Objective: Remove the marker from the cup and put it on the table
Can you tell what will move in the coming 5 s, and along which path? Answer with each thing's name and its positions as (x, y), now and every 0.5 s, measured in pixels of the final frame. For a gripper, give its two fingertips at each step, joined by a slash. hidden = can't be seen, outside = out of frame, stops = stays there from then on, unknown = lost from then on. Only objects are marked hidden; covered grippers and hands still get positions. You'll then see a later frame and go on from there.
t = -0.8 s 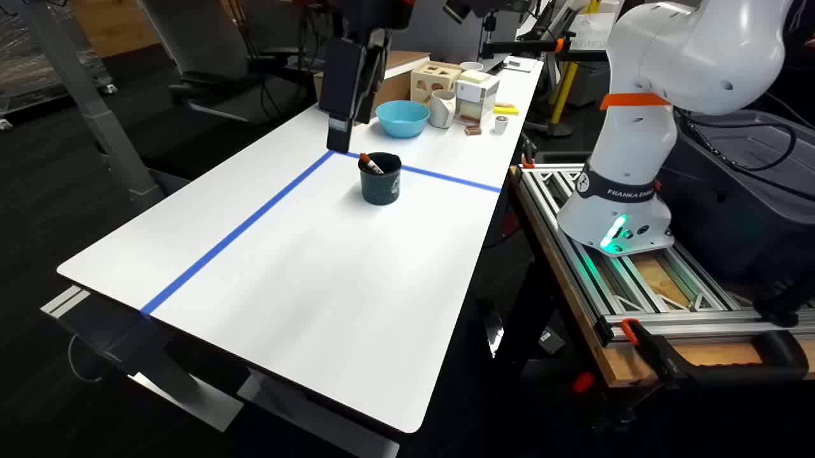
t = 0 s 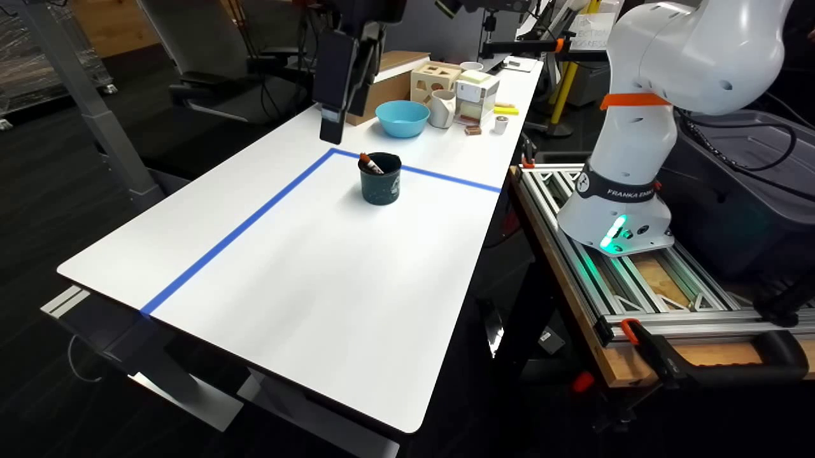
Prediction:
gripper: (354, 113)/(333, 139) (337, 68)/(307, 82) (344, 51)/(314, 62) (357, 59)/(331, 72) (382, 69)/(359, 87) (390, 96)/(370, 116) (392, 105)/(373, 126) (390, 107)/(370, 128) (390, 131)/(371, 152) stops

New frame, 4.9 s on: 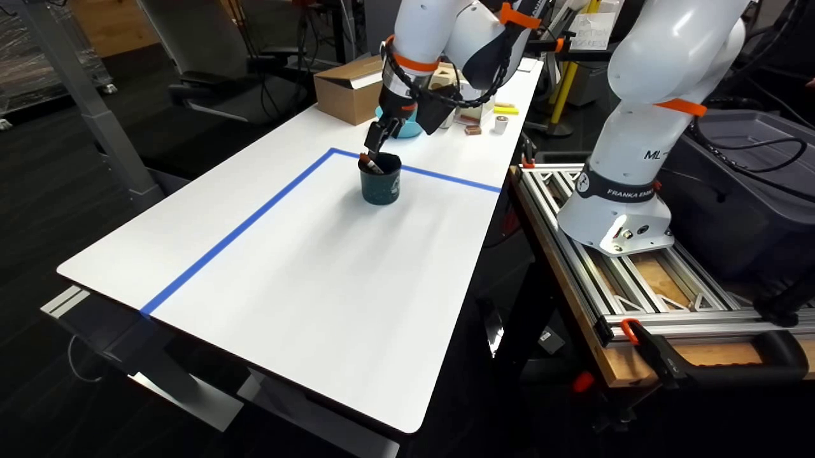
white marker with brown cap: (378, 172) (378, 172) (378, 172) (378, 172) (377, 172) (376, 172) (373, 167) (366, 149) (355, 158) (352, 180) (354, 205)
gripper: (391, 137)/(373, 157) (389, 144)/(373, 164) (383, 148)/(372, 167) (377, 158)/(370, 172) (374, 165)/(370, 174) (370, 170)/(369, 174) (368, 164)/(367, 168) (360, 144)/(359, 149) (350, 152)/(349, 157) (343, 174)/(342, 180) (350, 204)/(350, 209)

